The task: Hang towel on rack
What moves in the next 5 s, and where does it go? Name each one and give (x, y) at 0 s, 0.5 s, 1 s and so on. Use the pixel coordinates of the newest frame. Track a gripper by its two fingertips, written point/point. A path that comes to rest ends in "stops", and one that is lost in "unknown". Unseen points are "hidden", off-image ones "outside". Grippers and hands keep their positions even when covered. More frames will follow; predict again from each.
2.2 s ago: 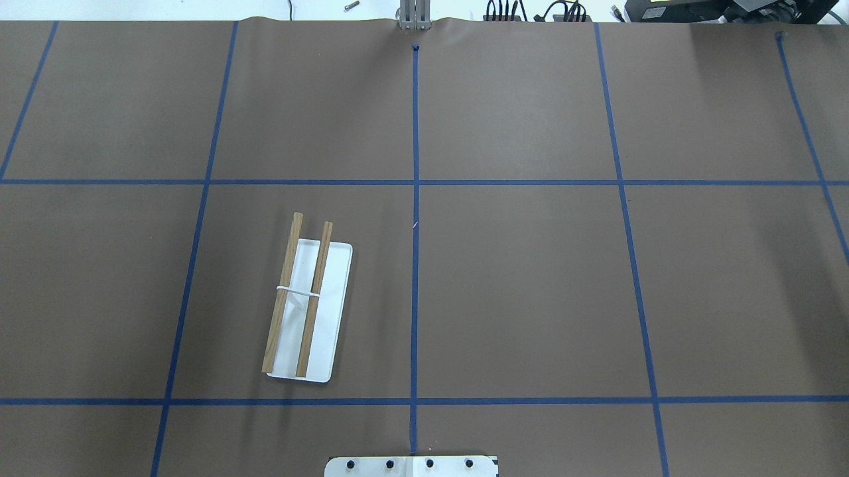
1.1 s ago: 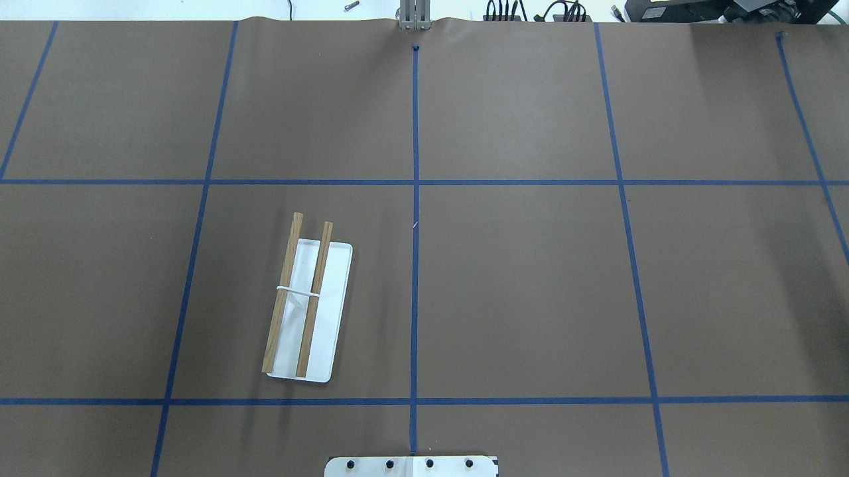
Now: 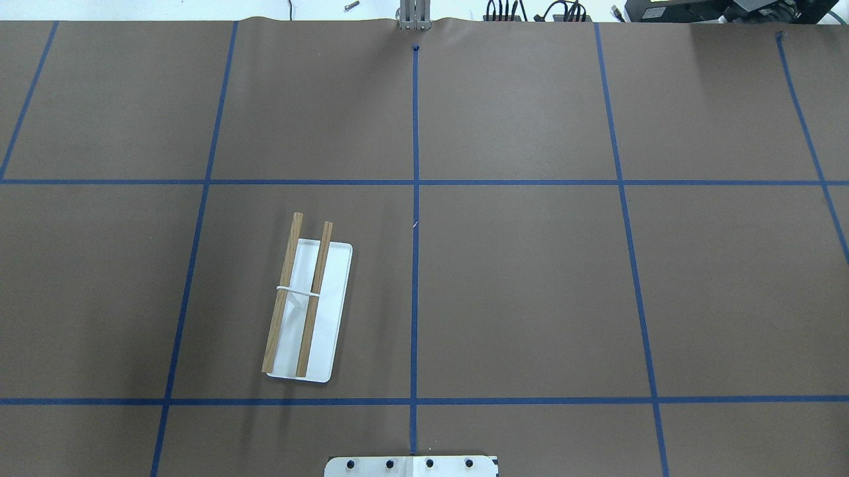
grey and blue towel: hidden hidden hidden hidden hidden hidden hidden (841, 203) (810, 109) (698, 90) (559, 97)
robot's left gripper: outside outside outside outside outside outside outside outside outside outside (20, 62)/(60, 36)
robot's right gripper: outside outside outside outside outside outside outside outside outside (738, 60)/(739, 60) (586, 67)/(587, 67)

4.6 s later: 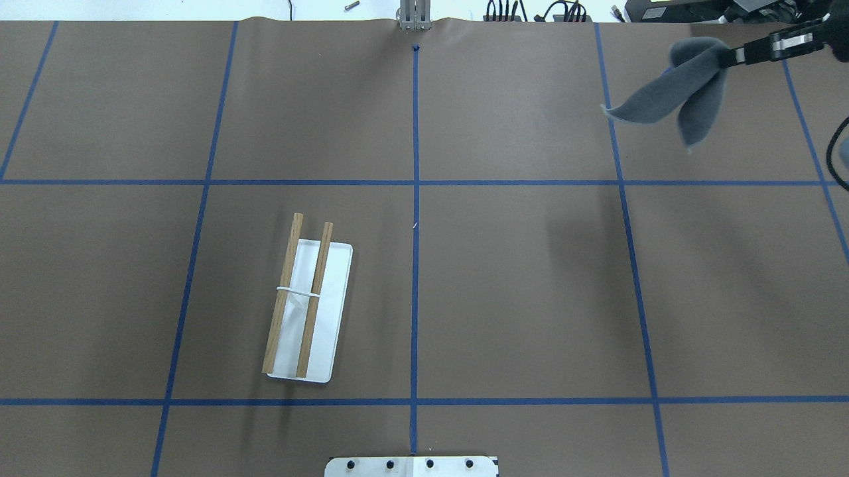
grey and blue towel: (681, 90) (539, 98) (485, 105) (442, 110) (405, 116) (410, 122) (415, 129) (403, 143) (377, 167) (342, 213) (306, 258)
robot's left gripper: outside (44, 62)/(84, 32) (229, 95)/(266, 49) (310, 95)/(336, 35) (353, 125)/(376, 62) (370, 129)/(388, 75) (382, 104)/(383, 102) (382, 99)/(382, 98) (363, 106)/(364, 105) (329, 165)/(330, 165) (293, 234)/(294, 233)
robot's right gripper: (717, 60)/(719, 60) (568, 69)/(569, 69) (468, 88)/(469, 88) (419, 96)/(421, 96) (414, 95)/(416, 95) (414, 95)/(416, 95) (413, 108)/(415, 108) (398, 121)/(428, 123) (429, 125)/(486, 131) (520, 104)/(577, 100) (584, 91)/(639, 78)

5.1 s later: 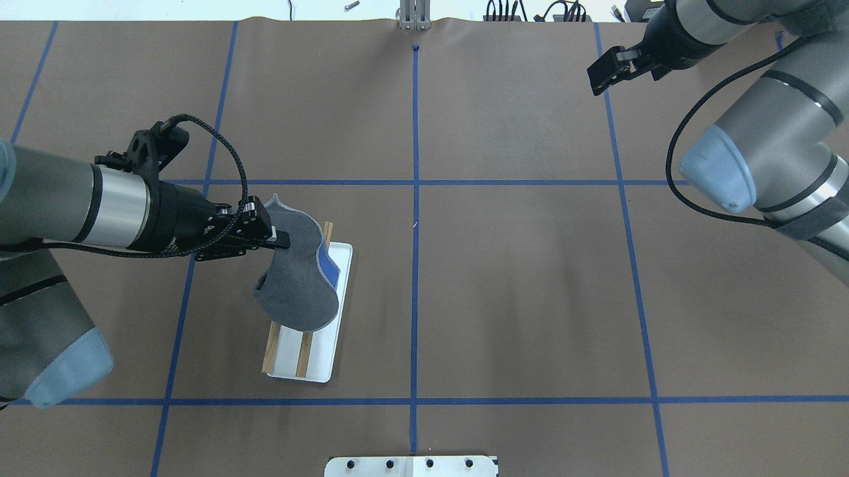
robot's left gripper: (287, 241)/(288, 240) (282, 246)/(283, 246) (264, 247)/(287, 239) (227, 217)/(261, 207) (146, 174)/(189, 173) (6, 129)/(53, 146) outside outside outside outside outside
robot's right gripper: (596, 90)/(650, 76) (628, 86)/(681, 69) (645, 86)/(698, 68) (673, 84)/(729, 70) (741, 107)/(798, 94) (829, 153)/outside outside outside outside outside outside

